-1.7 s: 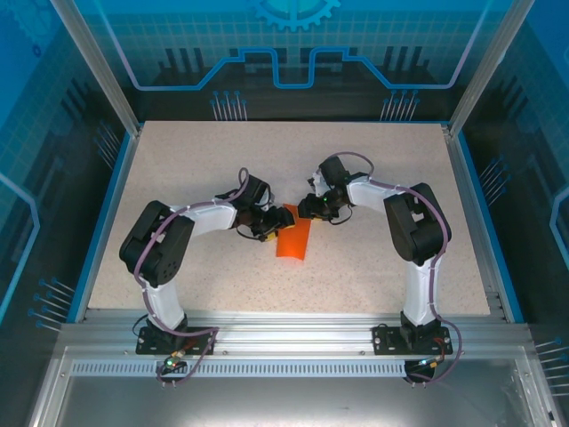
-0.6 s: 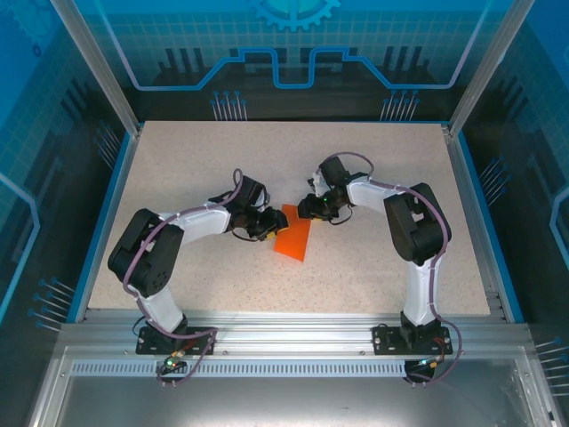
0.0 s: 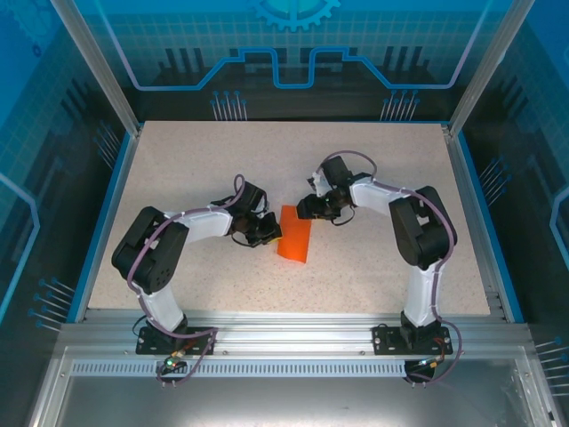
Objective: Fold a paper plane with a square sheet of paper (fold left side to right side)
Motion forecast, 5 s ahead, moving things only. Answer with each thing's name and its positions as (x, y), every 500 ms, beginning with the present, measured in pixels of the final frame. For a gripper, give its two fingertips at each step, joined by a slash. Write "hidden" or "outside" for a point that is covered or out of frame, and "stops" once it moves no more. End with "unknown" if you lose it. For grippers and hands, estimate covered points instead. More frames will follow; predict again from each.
robot's left gripper: (279, 238)/(280, 237) (281, 241)/(282, 240) (281, 241)/(282, 240) (282, 239)/(282, 239) (270, 235)/(281, 229) (283, 219)/(288, 216) (302, 214)/(307, 212) (301, 219)/(305, 217) stops
robot's right gripper: (299, 216)/(312, 217) (297, 252)/(310, 241) (282, 273)/(292, 254) (284, 259)/(286, 255) (288, 256)/(288, 256) (291, 257)/(291, 257) (293, 256)/(293, 256) (297, 250)/(297, 250) (309, 243)/(309, 243) stops

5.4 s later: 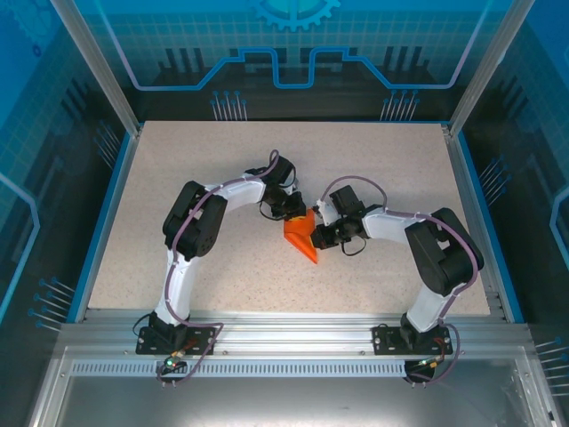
robot's left gripper: (301, 219)/(304, 218) (301, 219)/(304, 218) (301, 219)/(305, 217) (290, 207)/(301, 203) (299, 232)/(304, 230) (302, 238)/(307, 236) (298, 244)/(302, 243) stops
robot's right gripper: (312, 242)/(312, 242) (313, 244)/(313, 244) (312, 244)/(312, 244) (312, 244)/(312, 244) (312, 244)/(312, 244) (312, 244)/(312, 244) (312, 244)/(312, 244) (313, 240)/(318, 239) (306, 253)/(311, 253) (309, 260)/(314, 260) (313, 263)/(316, 263)

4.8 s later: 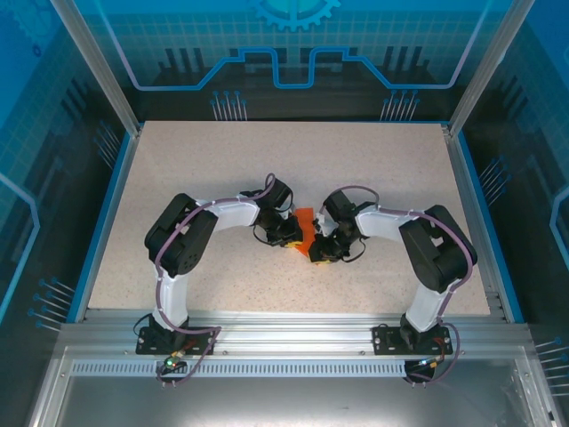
robot's left gripper: (297, 245)/(300, 244) (297, 245)/(300, 244) (297, 245)/(300, 244) (296, 242)/(300, 241) (303, 250)/(305, 249) (302, 252)/(304, 252) (287, 240)/(289, 239) (273, 226)/(276, 225) (297, 239)/(300, 238) stops
robot's right gripper: (312, 262)/(316, 262) (316, 264)/(320, 265) (312, 260)/(315, 260) (314, 261)/(316, 261) (314, 261)/(315, 261) (314, 261)/(316, 261) (315, 261)/(316, 261) (314, 261)/(316, 261) (314, 261)/(316, 261) (315, 260)/(316, 261) (303, 253)/(304, 253)

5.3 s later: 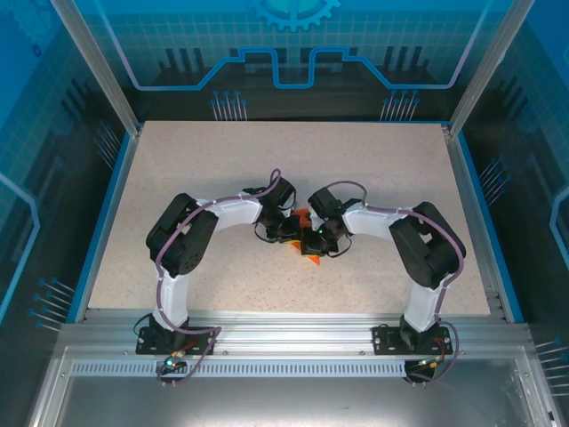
robot's left gripper: (296, 241)/(298, 241) (296, 242)/(298, 241) (291, 228)/(304, 225) (272, 242)/(288, 236) (275, 242)/(291, 235) (287, 238)/(298, 234) (294, 236)/(296, 235) (295, 235)/(297, 235) (296, 234)/(297, 233) (293, 233)/(297, 232) (287, 226)/(294, 223)
robot's right gripper: (305, 255)/(306, 255) (320, 265)/(321, 266) (316, 248)/(329, 248) (307, 238)/(317, 237) (313, 235)/(314, 235) (313, 235)/(314, 235) (317, 235)/(327, 233) (306, 259)/(315, 249) (307, 259)/(314, 251) (310, 256)/(311, 254) (311, 254)/(311, 254)

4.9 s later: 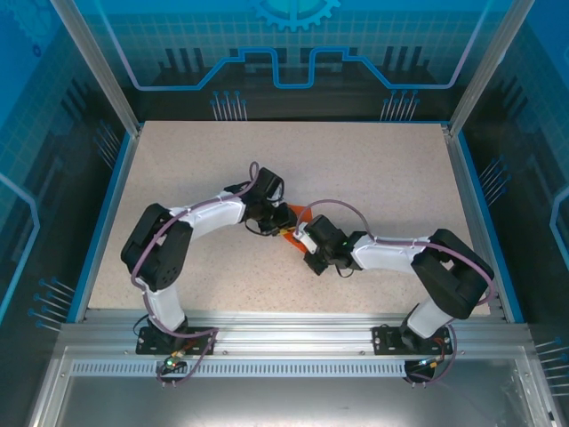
robot's left gripper: (289, 230)/(295, 227) (284, 225)/(295, 220) (290, 229)/(295, 227) (295, 226)/(297, 225) (288, 228)/(296, 224) (271, 218)/(287, 209) (270, 234)/(279, 229) (283, 237)/(291, 232) (287, 237)/(294, 233) stops
robot's right gripper: (311, 255)/(311, 255) (312, 253)/(312, 253) (311, 253)/(313, 252) (305, 250)/(311, 244) (307, 246)/(307, 246) (305, 246)/(305, 246) (306, 247)/(306, 247) (306, 249)/(306, 249) (308, 248)/(308, 248) (307, 245)/(310, 243) (301, 234)/(306, 232)

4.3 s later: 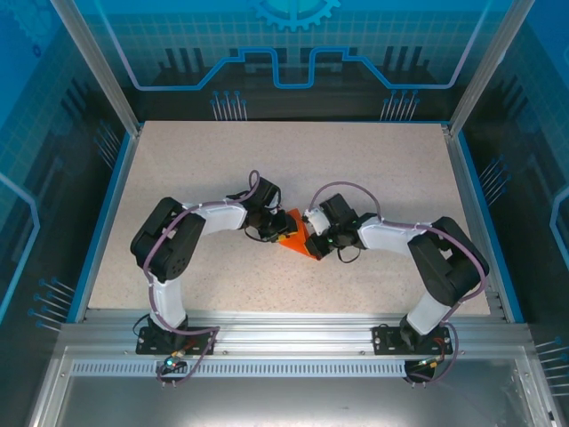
robot's right gripper: (308, 247)/(308, 247) (303, 230)/(308, 228) (301, 236)/(305, 235) (302, 237)/(308, 236) (304, 240)/(310, 239) (303, 240)/(309, 239) (299, 241)/(304, 239) (303, 240)/(303, 240) (303, 239)/(303, 239) (304, 234)/(304, 234) (305, 233)/(305, 233)

